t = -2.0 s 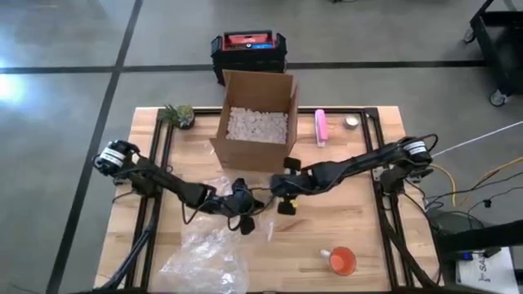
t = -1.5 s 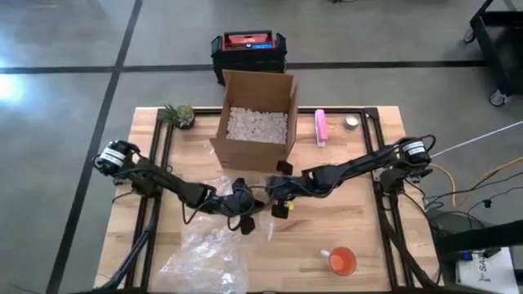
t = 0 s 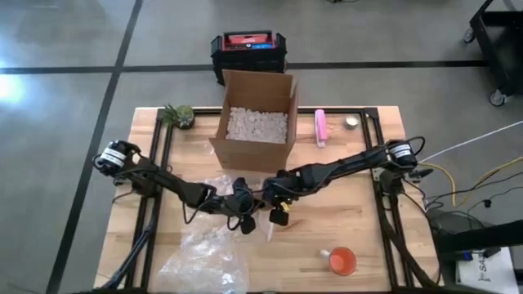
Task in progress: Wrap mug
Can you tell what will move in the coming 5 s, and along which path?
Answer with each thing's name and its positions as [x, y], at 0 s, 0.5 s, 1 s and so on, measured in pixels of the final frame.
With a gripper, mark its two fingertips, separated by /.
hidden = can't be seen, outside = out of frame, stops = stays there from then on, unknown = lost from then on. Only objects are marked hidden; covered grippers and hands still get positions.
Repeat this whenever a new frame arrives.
left gripper: [264, 205]/[262, 202] [264, 205]/[262, 202] [264, 205]/[262, 202] [264, 205]/[263, 202] [265, 205]/[263, 202] [265, 205]/[263, 202] [265, 205]/[263, 202] [265, 205]/[263, 202] [255, 207]/[253, 202] [229, 210]/[228, 202] [204, 212]/[202, 202]
right gripper: [261, 207]/[264, 197] [262, 205]/[264, 197] [262, 205]/[264, 197] [262, 206]/[264, 197] [264, 207]/[265, 199] [265, 207]/[265, 199] [263, 206]/[263, 198] [264, 205]/[264, 196] [273, 204]/[273, 194] [281, 204]/[282, 195] [290, 205]/[291, 197]

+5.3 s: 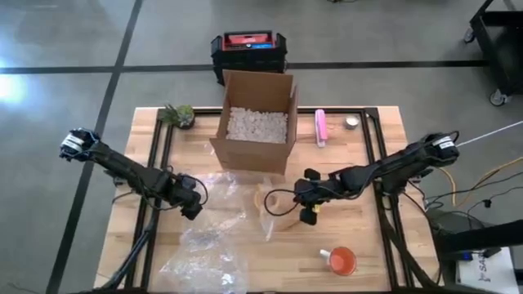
clear bubble wrap sheet: [226, 208] [227, 208] [235, 207] [249, 206] [262, 204] [261, 204] [259, 204] [260, 204] stops
left gripper: [189, 214]/[187, 202] [189, 215]/[188, 209] [209, 214]/[208, 210] [242, 210]/[241, 206] [275, 207]/[274, 203] [269, 207]/[268, 201] [254, 206]/[253, 194] [245, 207]/[243, 193] [248, 213]/[247, 202] [270, 210]/[268, 203] [272, 208]/[270, 203]
right gripper: [295, 206]/[297, 198] [286, 207]/[287, 202] [281, 206]/[281, 202] [278, 204]/[278, 199] [275, 202]/[275, 197] [270, 204]/[270, 199] [270, 202]/[270, 198] [270, 202]/[270, 198] [270, 202]/[270, 198] [270, 202]/[270, 198] [283, 203]/[283, 194]

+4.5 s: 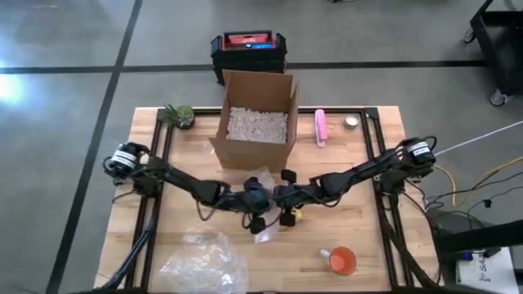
left gripper: [270, 210]/[268, 203] [272, 208]/[270, 203] [272, 208]/[270, 203] [270, 208]/[269, 203] [244, 198]/[239, 187] [245, 192]/[241, 181] [258, 196]/[255, 188] [262, 203]/[261, 198] [261, 203]/[260, 198] [248, 200]/[246, 192] [247, 196]/[244, 188]
right gripper: [270, 202]/[270, 198] [283, 203]/[283, 194] [279, 218]/[277, 207] [269, 207]/[268, 201] [270, 205]/[269, 200] [270, 205]/[270, 200] [270, 205]/[270, 200] [270, 205]/[270, 200] [266, 204]/[266, 196] [264, 207]/[263, 202] [264, 207]/[263, 202]

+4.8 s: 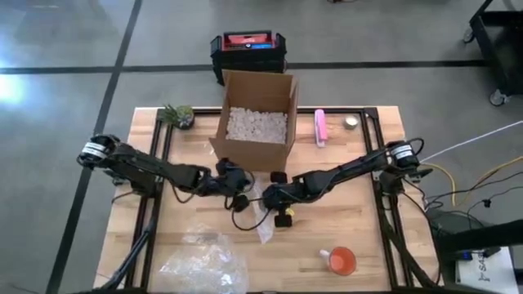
left gripper: [239, 194]/[235, 185] [258, 201]/[256, 194] [261, 203]/[259, 198] [260, 203]/[258, 198] [259, 203]/[257, 197] [255, 201]/[252, 192] [255, 216]/[257, 209] [262, 215]/[262, 208] [264, 212]/[263, 206] [263, 211]/[262, 205] [257, 211]/[256, 204]

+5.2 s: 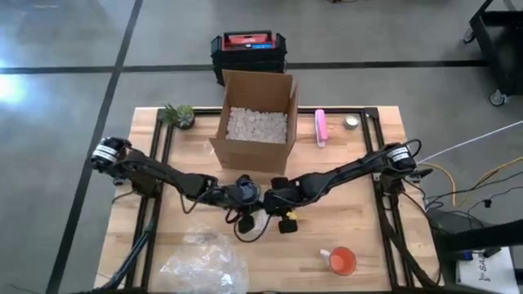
left gripper: [253, 211]/[252, 203] [258, 213]/[257, 207] [247, 211]/[245, 203] [256, 210]/[255, 205] [261, 207]/[261, 203] [261, 207]/[261, 203] [261, 208]/[261, 204] [261, 208]/[261, 204] [260, 208]/[259, 204] [255, 208]/[254, 204] [240, 213]/[240, 206]
right gripper: [266, 212]/[264, 207] [266, 212]/[264, 207] [258, 214]/[257, 208] [261, 213]/[259, 205] [263, 205]/[261, 195] [261, 209]/[260, 201] [268, 207]/[267, 199] [278, 203]/[277, 194] [270, 207]/[269, 199] [260, 210]/[259, 204] [254, 209]/[253, 203]

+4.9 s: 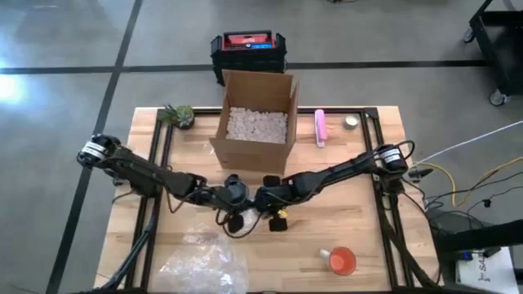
left gripper: [239, 209]/[239, 202] [243, 229]/[244, 224] [254, 218]/[254, 213] [257, 215]/[257, 210] [257, 214]/[256, 210] [251, 214]/[250, 209] [257, 215]/[256, 211] [257, 216]/[257, 211] [255, 215]/[254, 210] stops
right gripper: [254, 209]/[253, 203] [254, 209]/[253, 203] [256, 209]/[255, 203] [263, 210]/[260, 203] [260, 216]/[258, 209] [256, 218]/[255, 212] [259, 218]/[257, 212] [261, 216]/[260, 210] [262, 216]/[260, 209] [264, 214]/[262, 207] [265, 212]/[263, 206]

